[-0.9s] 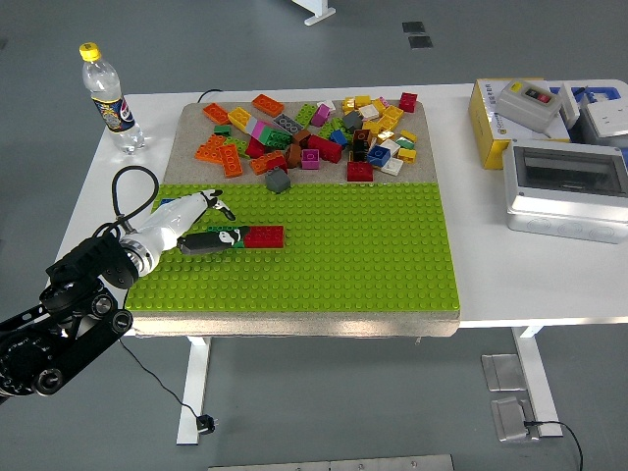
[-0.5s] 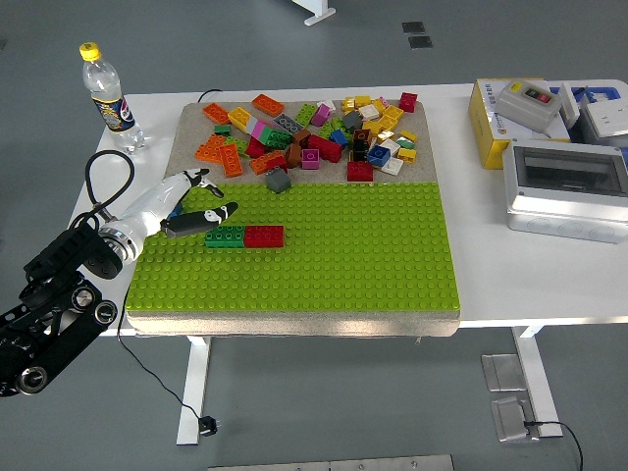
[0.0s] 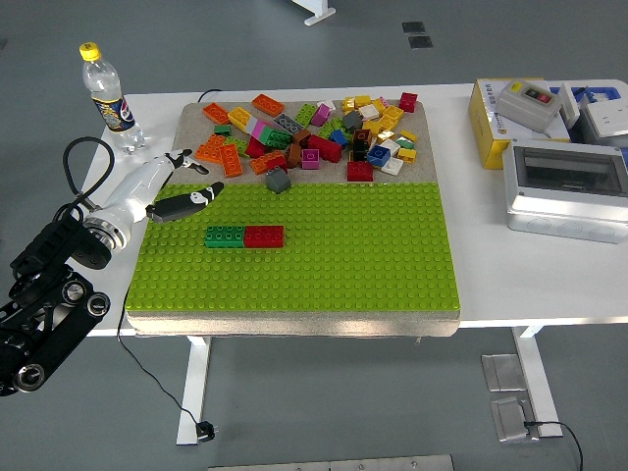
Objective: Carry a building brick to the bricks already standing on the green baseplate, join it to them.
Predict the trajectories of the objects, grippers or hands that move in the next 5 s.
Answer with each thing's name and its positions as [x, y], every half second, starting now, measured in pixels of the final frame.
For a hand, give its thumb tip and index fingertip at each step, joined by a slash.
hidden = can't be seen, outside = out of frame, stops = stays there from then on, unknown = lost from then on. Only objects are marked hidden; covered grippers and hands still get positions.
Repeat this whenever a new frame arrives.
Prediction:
white and black robot hand: [221, 185]/[207, 173] [219, 177]/[205, 162] [209, 182]/[193, 166] [197, 181]/[182, 165] [199, 184]/[184, 168] [203, 185]/[188, 169] [201, 181]/[187, 163] [202, 186]/[188, 170] [187, 178]/[178, 161] [172, 174]/[163, 152] [162, 170]/[152, 145]

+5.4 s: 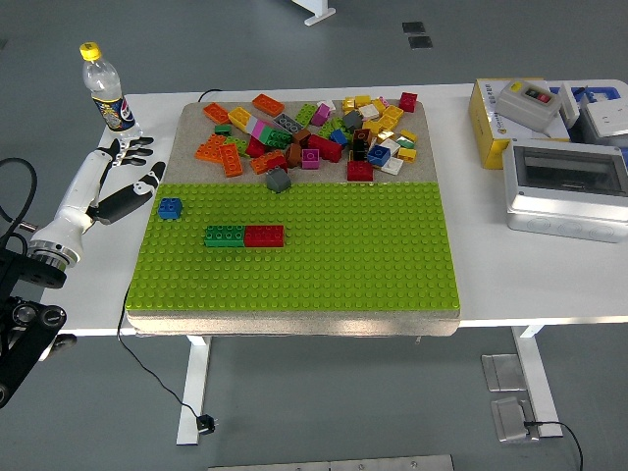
white and black robot hand: [161, 166]/[151, 139] [173, 158]/[164, 130] [174, 154]/[165, 126] [169, 154]/[160, 126] [170, 159]/[161, 130] [168, 173]/[161, 143] [167, 183]/[161, 153] [166, 185]/[161, 156] [162, 188]/[157, 158] [157, 192]/[152, 162] [153, 195]/[150, 166]

